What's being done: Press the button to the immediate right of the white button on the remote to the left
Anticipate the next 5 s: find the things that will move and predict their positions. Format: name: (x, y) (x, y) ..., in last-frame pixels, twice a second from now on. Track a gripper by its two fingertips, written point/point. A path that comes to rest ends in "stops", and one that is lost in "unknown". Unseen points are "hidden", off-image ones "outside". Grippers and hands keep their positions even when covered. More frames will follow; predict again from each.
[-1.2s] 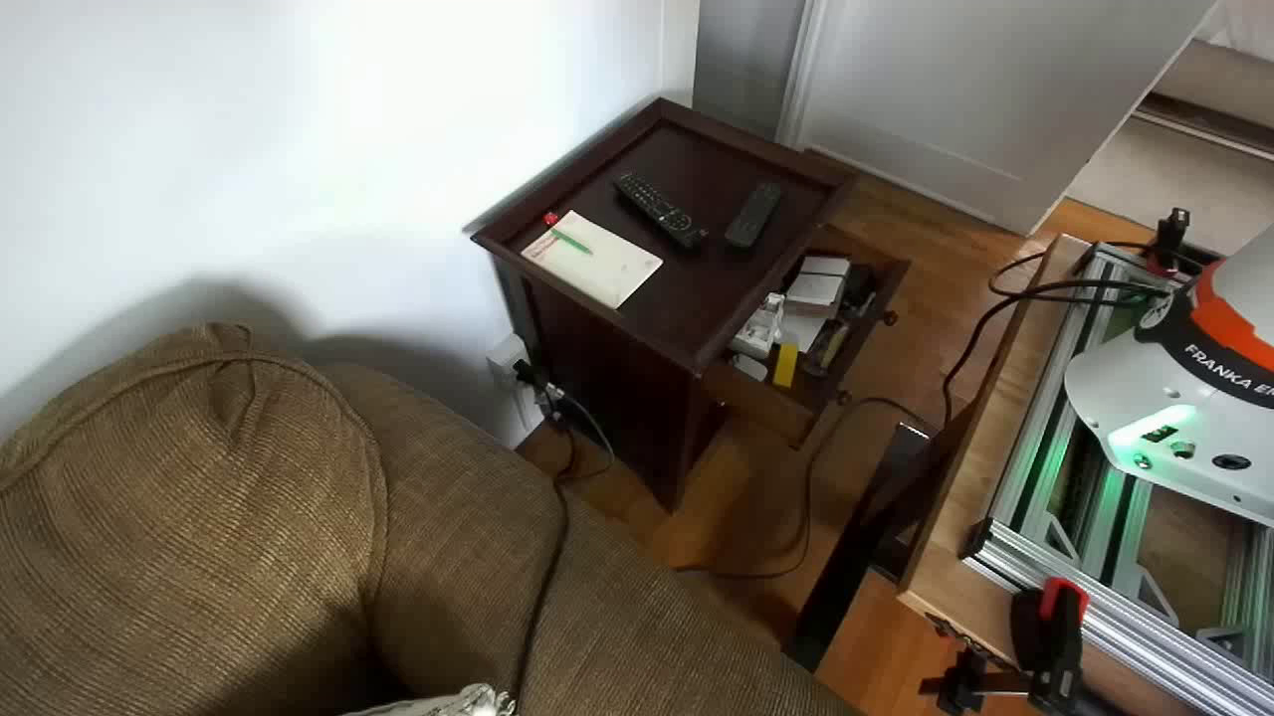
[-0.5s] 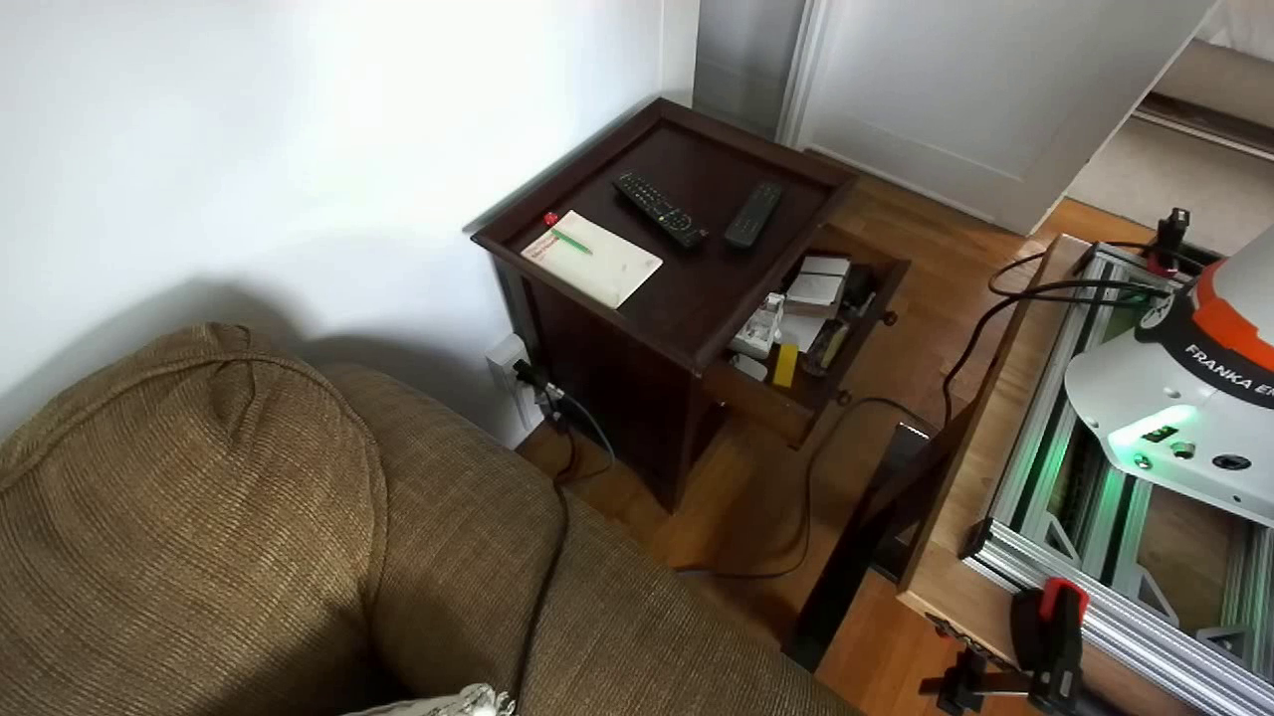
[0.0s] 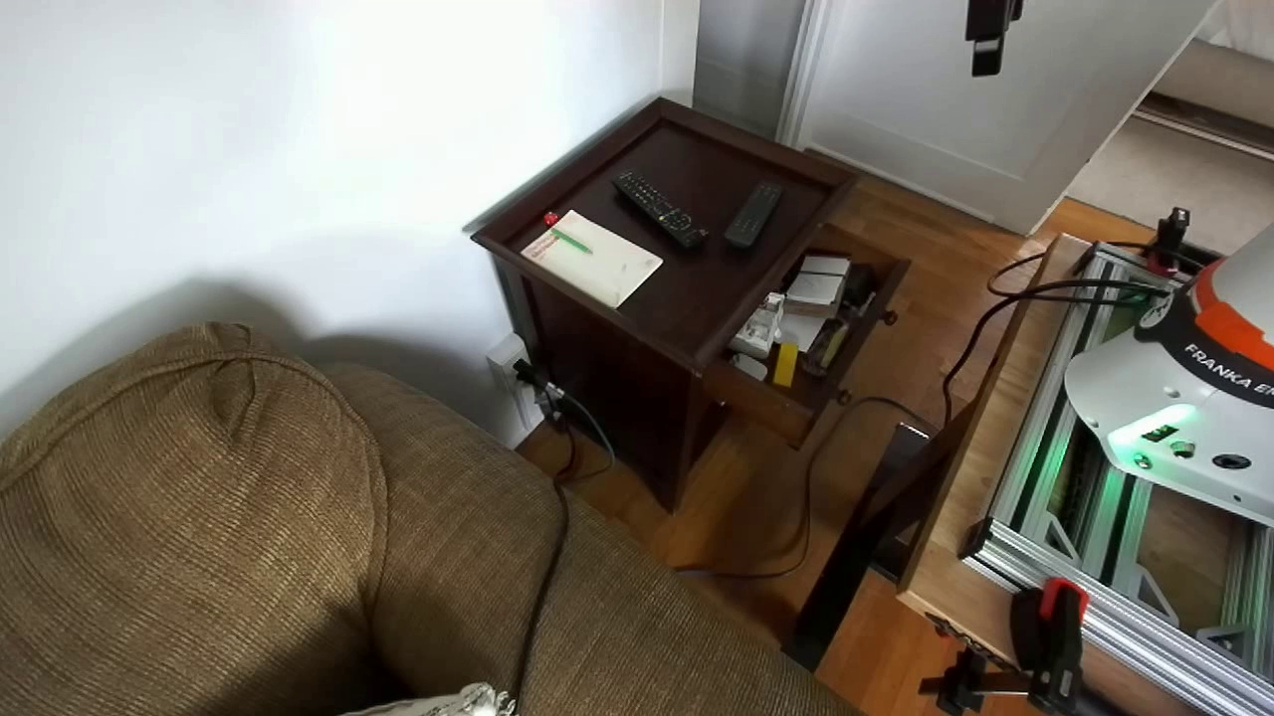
gripper: (1006, 19)/(987, 69) (891, 80)/(864, 121) (793, 108)/(759, 146) (783, 110)/(748, 147) (750, 113)/(710, 141) (711, 153)/(691, 163) (685, 177)/(685, 178) (681, 194)/(681, 195) (677, 203)/(677, 203) stops

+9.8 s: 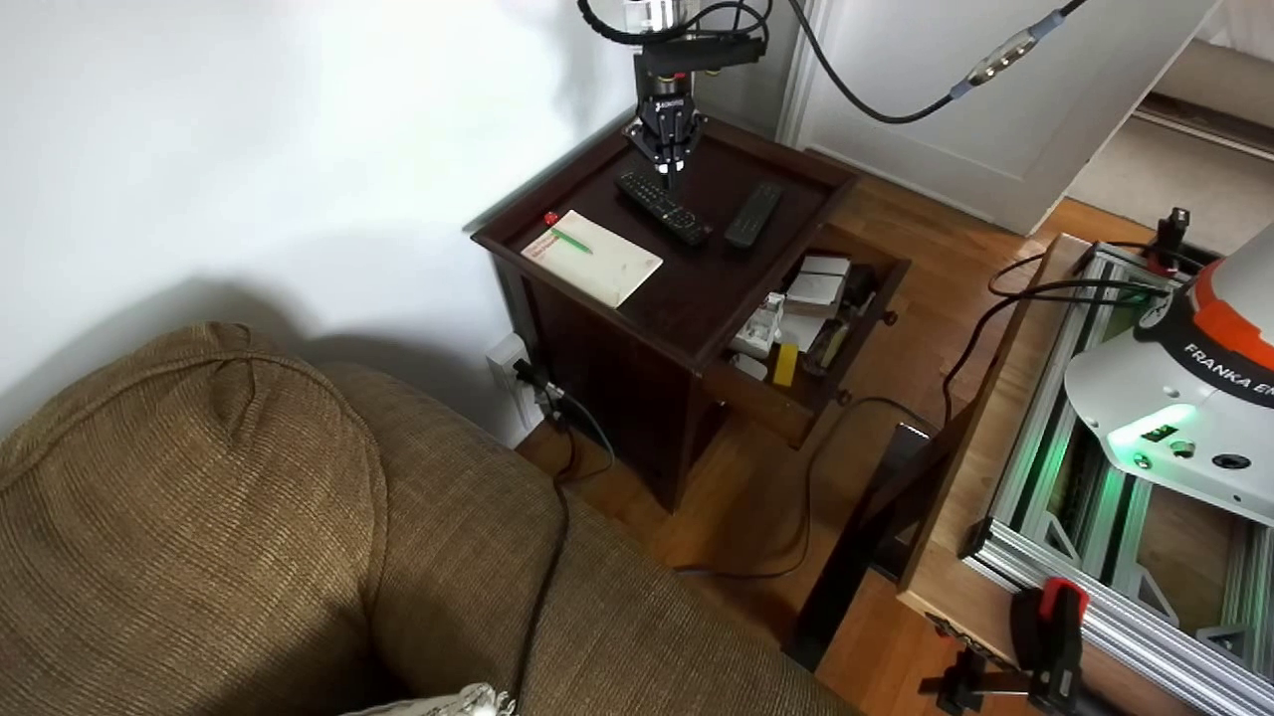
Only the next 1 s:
gripper: (674, 187)/(674, 187) (696, 144)/(669, 157) (724, 115)/(685, 141)

